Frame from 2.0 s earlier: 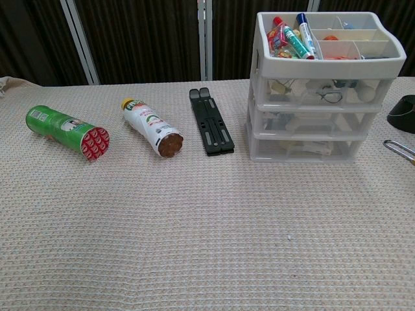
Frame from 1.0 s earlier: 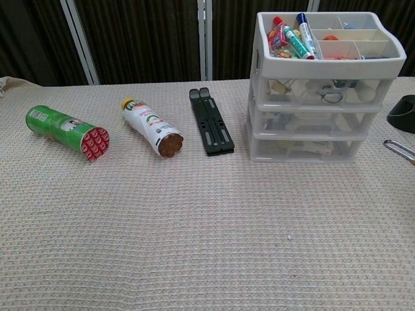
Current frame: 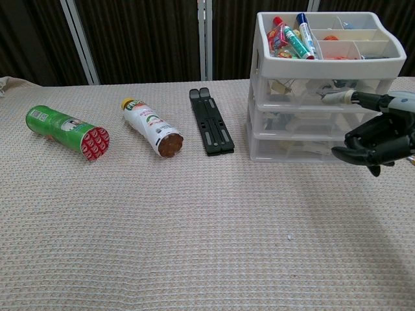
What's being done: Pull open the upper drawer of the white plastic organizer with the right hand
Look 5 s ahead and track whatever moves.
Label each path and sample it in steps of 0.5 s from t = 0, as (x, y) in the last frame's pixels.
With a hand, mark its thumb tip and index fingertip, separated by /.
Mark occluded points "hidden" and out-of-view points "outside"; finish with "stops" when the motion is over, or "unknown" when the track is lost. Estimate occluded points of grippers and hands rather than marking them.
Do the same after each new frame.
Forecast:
clear plastic drawer: (322, 87) (322, 87) (322, 87) (322, 87) (322, 87) (322, 87) (322, 87) (318, 86) (317, 90) (315, 96) (318, 100)
white cloth item with black loop: (322, 89) (322, 89) (322, 89) (322, 89) (322, 89) (322, 89) (322, 89) (318, 88) (317, 91) (315, 97) (319, 101)
right robot hand: (331, 150)/(322, 99) (319, 144)/(318, 103) (315, 134)/(318, 98) (312, 123)/(314, 97) (307, 123)/(308, 100) (302, 124)/(303, 102) (302, 121)/(305, 100) (292, 119)/(295, 102) (289, 124)/(291, 105) (287, 132)/(287, 111) (294, 142)/(294, 116)

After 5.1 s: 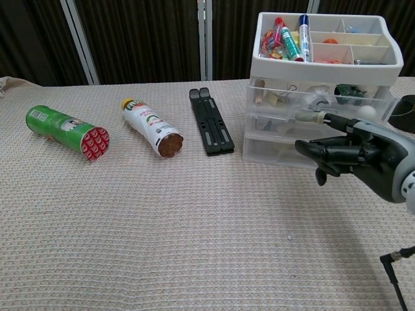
clear plastic drawer: (319, 101) (319, 101) (319, 101) (319, 101) (319, 103) (319, 108) (320, 114) (321, 122) (322, 129) stops
white cloth item with black loop: (320, 102) (320, 102) (320, 102) (320, 102) (320, 103) (320, 108) (320, 113) (322, 120) (323, 126) stops
right robot hand: (295, 144)/(296, 117) (321, 146)/(320, 101) (344, 137)/(338, 86) (352, 130)/(343, 86) (347, 135)/(339, 100) (346, 138)/(338, 113) (349, 147)/(339, 121) (354, 157)/(343, 130) (356, 169)/(344, 139) (357, 172)/(349, 100) (361, 141)/(354, 50)

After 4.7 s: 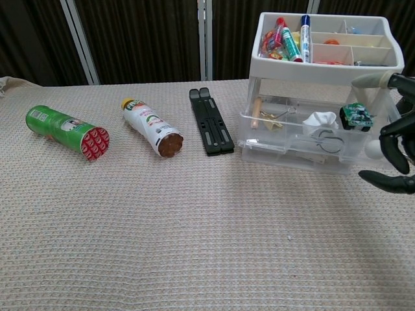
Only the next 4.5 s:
white cloth item with black loop: (322, 129) (322, 129) (322, 129) (322, 132) (321, 132) (317, 128) (316, 119) (362, 72) hidden hidden
right robot hand: (359, 173)/(351, 82) (363, 112)/(356, 22) (348, 110)/(340, 57) (329, 126)/(318, 91) (317, 135)/(306, 104) (308, 134)/(305, 113) (309, 122)/(311, 107) (352, 77)/(358, 57) outside outside

